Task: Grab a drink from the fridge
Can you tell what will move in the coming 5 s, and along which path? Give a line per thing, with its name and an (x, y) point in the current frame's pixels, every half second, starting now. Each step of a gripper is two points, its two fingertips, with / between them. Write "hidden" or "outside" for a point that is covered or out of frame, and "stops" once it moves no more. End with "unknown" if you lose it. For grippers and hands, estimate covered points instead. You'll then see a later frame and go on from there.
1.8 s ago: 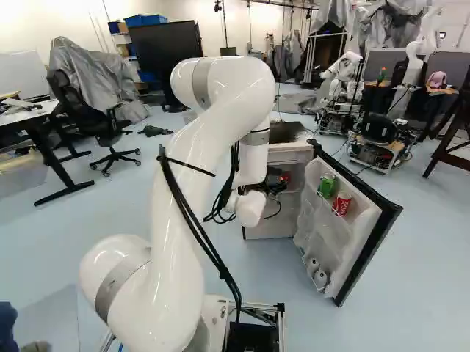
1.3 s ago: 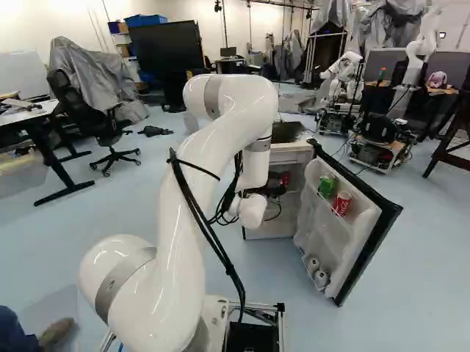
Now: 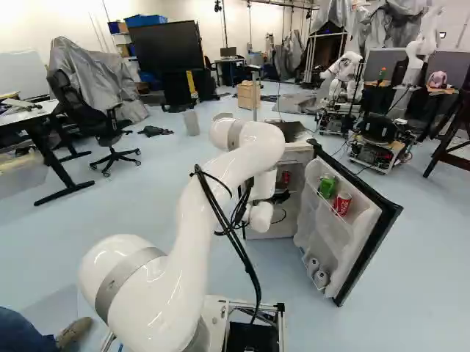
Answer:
black two-finger gripper: (269, 191)/(290, 191) (272, 191)/(293, 191) (274, 191)/(295, 191) (276, 192)/(295, 192) (277, 192)/(297, 192) (279, 191)/(298, 191) (280, 189)/(298, 189) (281, 187)/(299, 187) (281, 182)/(299, 182) stops

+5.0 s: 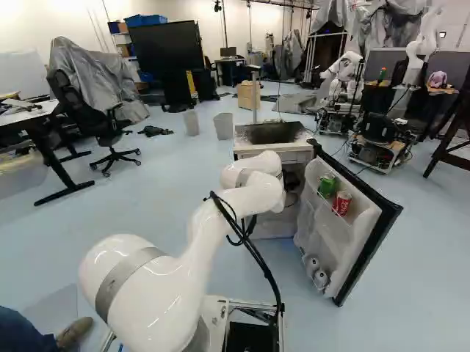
red soda can: (286, 178) hidden hidden hidden hidden hidden hidden hidden hidden (274, 181) (272, 181)
black two-finger gripper: (280, 181)/(297, 181) (279, 180)/(297, 180) (279, 179)/(296, 179) (279, 179)/(294, 179) (281, 178)/(291, 178) (280, 179)/(290, 179) (279, 179)/(290, 179) (278, 180)/(289, 180) (274, 181)/(285, 181) (270, 182)/(282, 182) (266, 182)/(279, 182)

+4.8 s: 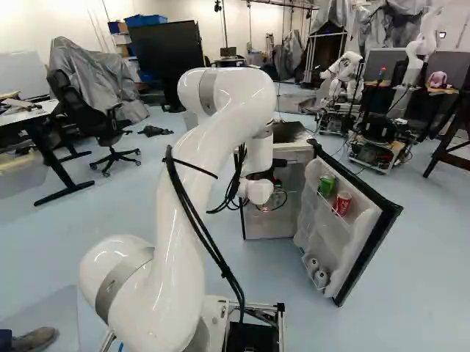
red soda can: (273, 181) (271, 180) (268, 178) (268, 175) (267, 169) (266, 164) (266, 157) (266, 147) (265, 139) (264, 135) (263, 133)
black two-finger gripper: (267, 182)/(280, 182) (265, 181)/(277, 181) (262, 179)/(275, 179) (261, 175)/(275, 175) (261, 169)/(275, 169) (259, 164)/(275, 164) (259, 156)/(275, 156) (259, 146)/(275, 146) (259, 139)/(274, 139) (258, 135)/(273, 135) (257, 133)/(271, 133)

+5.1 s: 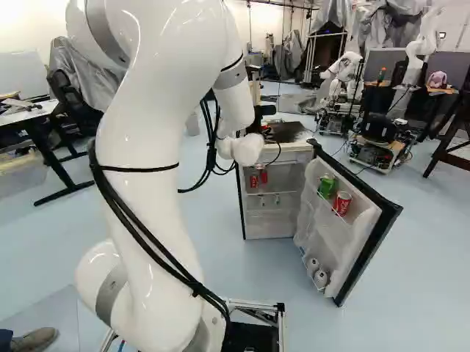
black two-finger gripper: (257, 133)/(271, 133) (257, 133)/(270, 133) (256, 134)/(270, 134) (253, 134)/(274, 134) (256, 134)/(281, 134) (265, 135)/(290, 135) (279, 137)/(303, 138) (298, 141)/(318, 142) (317, 146)/(333, 146) (336, 153)/(346, 154) (352, 159)/(358, 160)

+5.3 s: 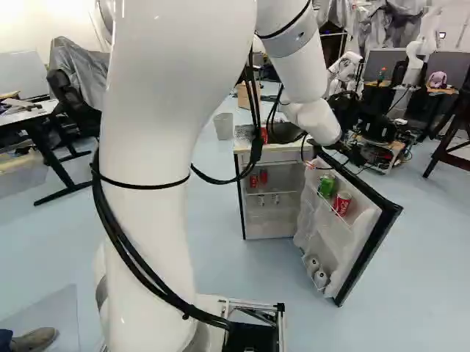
black mini fridge door: (342, 222) (342, 222) (342, 222) (342, 222) (342, 222) (342, 222) (342, 222) (339, 223) (335, 224) (330, 225) (320, 225)
black two-finger gripper: (359, 163)/(365, 164) (366, 168)/(372, 168) (371, 173)/(377, 172) (381, 176)/(388, 175) (388, 181)/(395, 179) (385, 187)/(392, 186) (382, 193)/(389, 192) (378, 197)/(385, 197) (373, 201)/(380, 200) (368, 205)/(375, 204) (361, 207)/(368, 206)

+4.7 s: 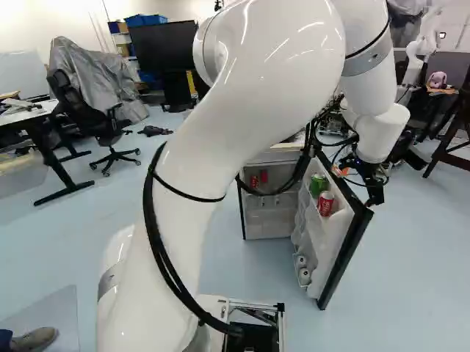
black mini fridge door: (328, 225) (315, 225) (302, 225) (296, 223) (290, 221) (286, 218) (284, 215) (283, 212) (282, 208) (280, 205) (278, 202)
black two-finger gripper: (366, 206)/(373, 205) (357, 207)/(364, 206) (348, 208)/(355, 207) (338, 207)/(345, 206) (328, 207)/(334, 206) (318, 206)/(324, 205) (307, 205)/(313, 204) (295, 203)/(302, 202) (284, 200)/(291, 199) (275, 197)/(281, 195) (265, 193)/(272, 191)

